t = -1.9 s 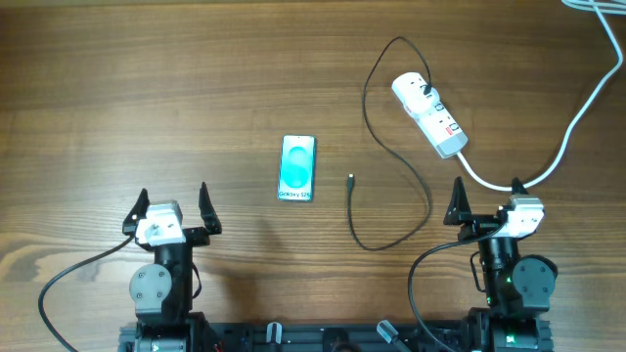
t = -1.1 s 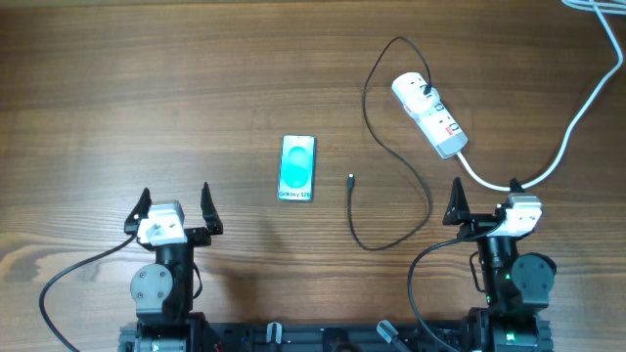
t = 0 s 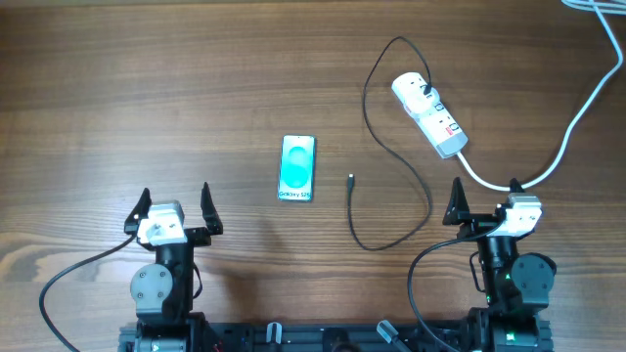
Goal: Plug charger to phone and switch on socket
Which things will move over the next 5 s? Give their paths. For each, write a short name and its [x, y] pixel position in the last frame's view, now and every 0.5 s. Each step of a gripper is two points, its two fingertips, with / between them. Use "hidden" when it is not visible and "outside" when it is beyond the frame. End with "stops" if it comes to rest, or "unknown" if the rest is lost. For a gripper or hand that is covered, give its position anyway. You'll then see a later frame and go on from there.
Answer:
robot's left gripper: [150, 189]/[204, 185] [150, 189]/[204, 185] [227, 184]/[269, 225] [173, 153]/[232, 191] [222, 121]/[265, 105] [265, 165]/[314, 162] [277, 154]/[324, 154] [279, 171]/[323, 170] [277, 173]/[320, 177] stops

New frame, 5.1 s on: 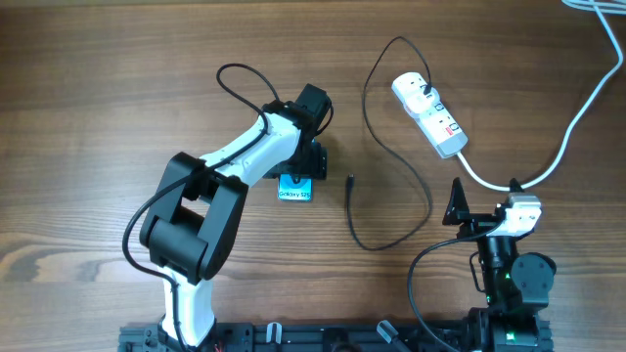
blue-screen smartphone: [296, 168] [296, 168] [296, 171] [294, 177] [298, 189] [315, 176] [316, 130] [306, 126] [303, 124] [303, 124] hidden
robot's left gripper: [280, 174]/[315, 176] [282, 177]/[313, 177] [282, 172]/[314, 173] [279, 181]/[310, 182] [284, 193]/[315, 191] [309, 182]/[331, 162] [313, 144]/[316, 112] [303, 139]/[304, 104] stops
robot's right gripper: [457, 180]/[509, 180] [457, 180]/[509, 180] [457, 180]/[509, 180] [457, 180]/[509, 180] [457, 180]/[509, 180] [457, 180]/[509, 180] [457, 180]/[509, 180] [440, 182]/[461, 177] [427, 119]/[452, 123] [300, 132]/[349, 123] [295, 123]/[320, 122]

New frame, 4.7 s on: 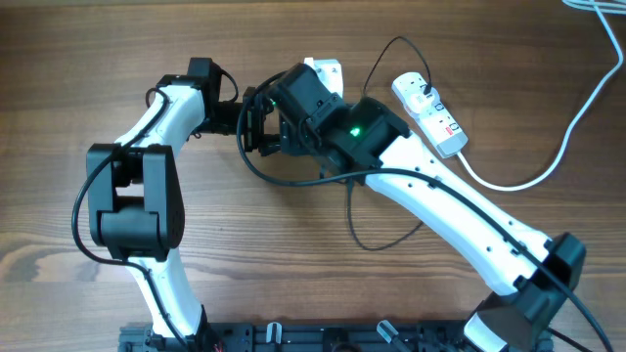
blue-screen smartphone: hidden hidden hidden hidden [295, 117] [292, 117] [290, 116] [275, 115] [221, 109] [185, 105] [185, 105]
robot's left gripper: [303, 138]/[303, 103] [303, 139]/[303, 103] [302, 139]/[303, 100] [303, 132]/[303, 99] [303, 127]/[303, 103] [303, 128]/[303, 104] [302, 117]/[302, 111] [292, 117]/[293, 116] [235, 104]/[236, 103] [195, 113]/[196, 112] [195, 113]/[196, 112]
robot's right gripper: [293, 124]/[336, 121] [300, 119]/[310, 119] [302, 117]/[304, 117] [315, 100]/[316, 101] [309, 112]/[309, 113] [304, 115]/[304, 117] [303, 115]/[303, 116] [287, 70]/[329, 107] [367, 143]/[418, 156] [354, 193]/[383, 195] [338, 193]/[364, 193]

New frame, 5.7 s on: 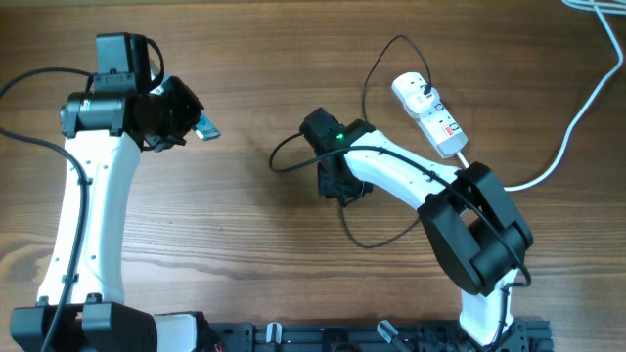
blue-screen smartphone: [185, 106] [185, 106] [185, 107] [185, 107] [191, 102] [252, 79] [282, 70] stops
black charger cable: [385, 151] [385, 151] [385, 151] [385, 151] [386, 152] [371, 145] [365, 140] [365, 137] stops
robot's left gripper: [195, 115]/[196, 114] [195, 116]/[196, 115] [195, 116]/[196, 115] [195, 116]/[196, 115] [202, 110]/[204, 110] [272, 78]/[272, 78] [293, 84]/[294, 84] stops
robot's right gripper: [338, 191]/[350, 190] [342, 187]/[349, 187] [344, 187]/[351, 187] [346, 189]/[351, 189] [346, 193]/[347, 193] [299, 175]/[300, 175] [295, 163]/[296, 163] [299, 149]/[300, 148] stops

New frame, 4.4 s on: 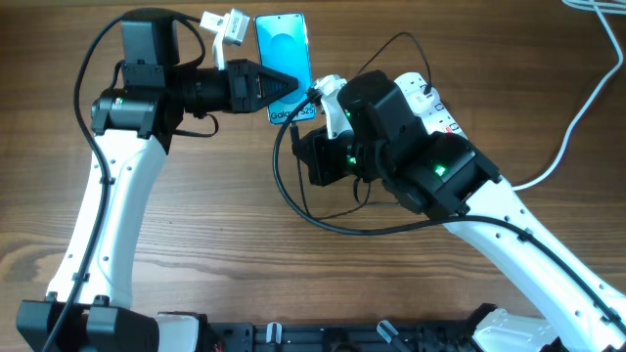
blue-screen smartphone: [285, 68] [285, 67] [281, 65] [277, 63] [275, 79] [284, 121] [293, 149] [295, 158] [303, 158] stops
black charger cable: [365, 135] [365, 134] [363, 133] [362, 131] [359, 138] [356, 149] [357, 155] [359, 157] [367, 156] stops
robot's left gripper: [295, 84]/[295, 84] [295, 84]/[295, 84] [293, 83]/[294, 83] [288, 81]/[289, 81] [294, 93]/[295, 93] [286, 144]/[287, 144] [301, 161]/[302, 161] [291, 172]/[300, 170] [260, 144]/[299, 141] [201, 118]/[255, 120] [201, 119]/[255, 121]
robot's right gripper: [297, 148]/[297, 148] [297, 147]/[298, 146] [295, 142]/[296, 142] [292, 136]/[293, 136] [294, 104]/[309, 99] [357, 106]/[411, 118] [352, 116]/[403, 127] [351, 118]/[402, 128] [430, 100]/[478, 123] [474, 101]/[512, 128] [481, 58]/[523, 82]

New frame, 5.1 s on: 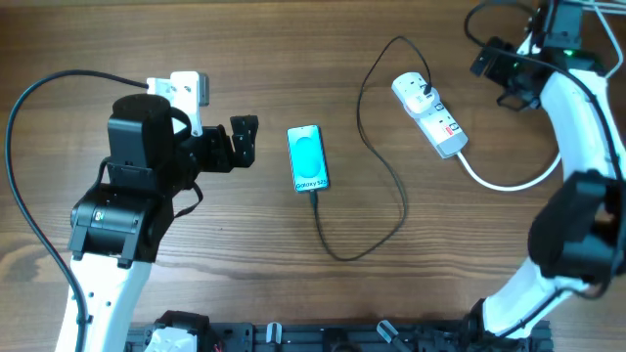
robot's right gripper: [477, 65]/[517, 89] [446, 102]/[481, 125] [441, 104]/[475, 127] [443, 103]/[477, 127] [446, 107]/[481, 130] [445, 105]/[481, 128] [444, 105]/[479, 127] [441, 105]/[476, 128] [431, 116]/[467, 137] [489, 128]/[544, 154] [506, 232]/[554, 265]

